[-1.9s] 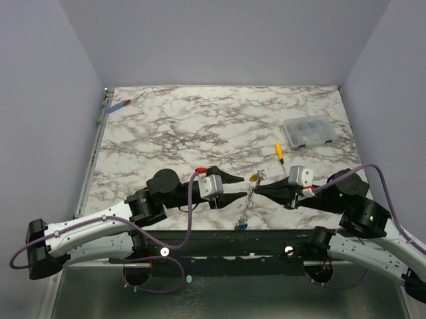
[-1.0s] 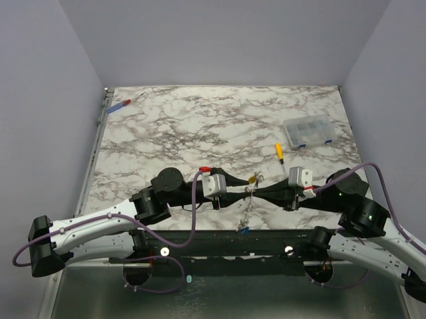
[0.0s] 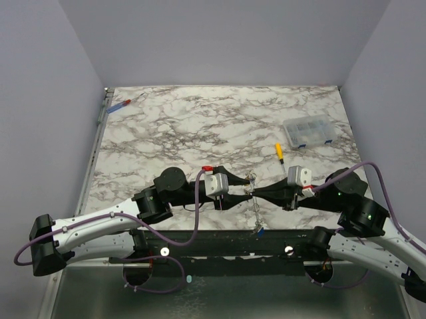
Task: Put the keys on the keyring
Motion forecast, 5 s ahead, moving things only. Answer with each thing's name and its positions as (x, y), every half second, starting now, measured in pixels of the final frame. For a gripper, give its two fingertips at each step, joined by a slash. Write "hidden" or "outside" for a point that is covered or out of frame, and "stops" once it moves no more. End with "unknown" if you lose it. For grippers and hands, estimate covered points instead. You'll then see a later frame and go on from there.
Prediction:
large metal keyring with keys: (255, 201) (254, 200) (256, 199) (252, 200) (249, 199) (247, 198) (240, 194) (239, 194) (238, 195) (240, 195) (241, 192)
robot's left gripper: (251, 183)/(253, 196) (251, 185)/(253, 195) (252, 189)/(252, 192) (250, 191)/(250, 191) (247, 191)/(247, 191) (246, 188)/(246, 188) (240, 183)/(240, 183) (237, 187)/(237, 187) (238, 186)/(238, 186) (239, 186)/(239, 186) (235, 176)/(239, 189)
robot's right gripper: (252, 190)/(252, 190) (252, 190)/(252, 190) (251, 189)/(251, 189) (249, 190)/(249, 190) (245, 195)/(247, 186) (251, 195)/(255, 177) (254, 191)/(258, 172) (242, 191)/(243, 181) (238, 192)/(239, 184) (239, 186)/(239, 186) (245, 179)/(245, 179)

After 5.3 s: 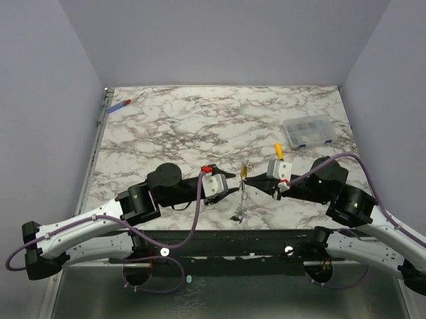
robot's left gripper: (237, 177)/(239, 188) (242, 179)/(244, 187) (244, 178)/(246, 186) (246, 180)/(247, 186) (246, 182)/(247, 185) (245, 181)/(246, 188) (245, 185)/(245, 186) (243, 185)/(243, 185) stops
robot's right gripper: (245, 180)/(245, 180) (246, 183)/(246, 183) (247, 183)/(247, 183) (247, 183)/(247, 183) (246, 183)/(246, 183) (245, 184)/(245, 184) (245, 184)/(245, 184) (244, 190)/(246, 179) (251, 188)/(253, 174) (247, 189)/(248, 181) (245, 191)/(246, 183)

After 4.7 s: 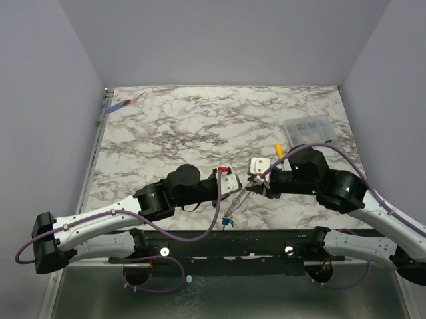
large metal keyring with keys: (240, 198) (240, 197) (240, 196) (244, 195) (247, 193) (249, 195) (247, 196) (249, 197) (249, 198) (254, 197) (250, 198)
robot's left gripper: (242, 187)/(242, 187) (242, 187)/(242, 187) (241, 187)/(241, 187) (234, 175)/(240, 192) (240, 181)/(243, 192) (245, 183)/(246, 189) (247, 186)/(247, 186) (247, 186)/(247, 186) (247, 187)/(247, 187) (249, 187)/(249, 187) (246, 181)/(249, 192)
robot's right gripper: (247, 189)/(247, 180) (244, 191)/(245, 184) (242, 187)/(242, 187) (246, 183)/(246, 183) (248, 184)/(248, 184) (248, 185)/(248, 185) (249, 185)/(249, 185) (251, 186)/(251, 186) (253, 186)/(253, 186) stops

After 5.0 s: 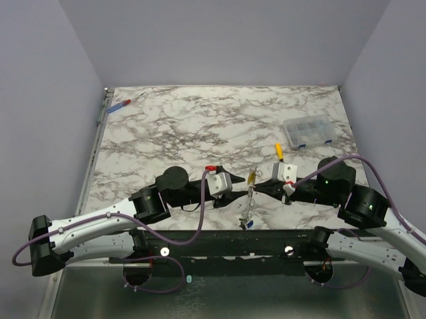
robot's left gripper: (246, 181)/(249, 192) (249, 182)/(251, 192) (251, 184)/(253, 194) (252, 187)/(253, 190) (255, 188)/(255, 188) (252, 184)/(252, 184) (250, 184)/(250, 184) (249, 184)/(249, 184) (249, 184)/(249, 184) (248, 183)/(248, 183) (242, 175)/(246, 188)
robot's right gripper: (254, 187)/(254, 187) (255, 188)/(255, 188) (253, 189)/(253, 189) (254, 189)/(254, 189) (254, 194)/(255, 186) (258, 193)/(261, 178) (253, 191)/(255, 177) (252, 190)/(254, 178) (250, 188)/(251, 180) (249, 184)/(249, 182) (252, 184)/(252, 184)

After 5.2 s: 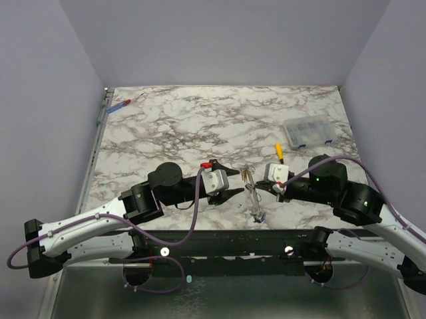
large metal keyring with keys: (252, 193) (252, 195) (252, 198) (248, 198) (246, 198) (250, 200) (253, 201) (254, 201) (259, 201) (259, 191) (259, 185)
robot's left gripper: (240, 174)/(245, 189) (247, 181)/(250, 196) (250, 183)/(253, 196) (248, 184)/(250, 196) (243, 186)/(245, 196) (249, 189)/(250, 192) (251, 190)/(251, 190) (249, 183)/(251, 194) (243, 179)/(248, 197) (243, 174)/(250, 193) (237, 170)/(245, 187)
robot's right gripper: (256, 184)/(256, 184) (257, 186)/(257, 186) (253, 188)/(253, 188) (251, 188)/(251, 188) (249, 189)/(249, 189) (249, 190)/(249, 190) (252, 191)/(252, 191) (253, 190)/(253, 190) (257, 182)/(257, 182) (259, 173)/(259, 173) (262, 165)/(262, 165)

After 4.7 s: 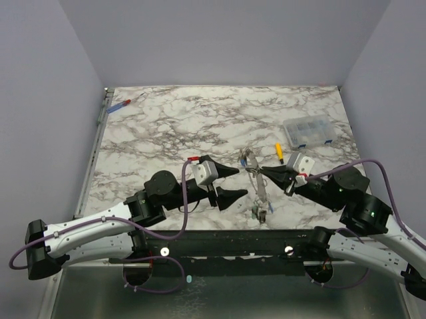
large metal keyring with keys: (257, 184) (260, 186) (251, 183) (255, 187) (256, 189) (253, 193) (248, 196) (243, 199) stops
robot's left gripper: (239, 171)/(248, 190) (240, 173)/(247, 189) (247, 176)/(253, 193) (253, 179)/(257, 189) (256, 184)/(256, 184) (251, 188)/(251, 188) (248, 190)/(248, 190) (244, 193)/(244, 193) (244, 194)/(244, 195) (242, 195)/(242, 196) (237, 195)/(238, 195)
robot's right gripper: (261, 167)/(261, 167) (261, 169)/(261, 169) (257, 177)/(257, 177) (255, 179)/(255, 179) (255, 179)/(255, 179) (255, 181)/(255, 181) (254, 184)/(256, 179) (250, 194)/(255, 179) (244, 194)/(246, 185) (242, 189)/(243, 189) (250, 184)/(250, 184)

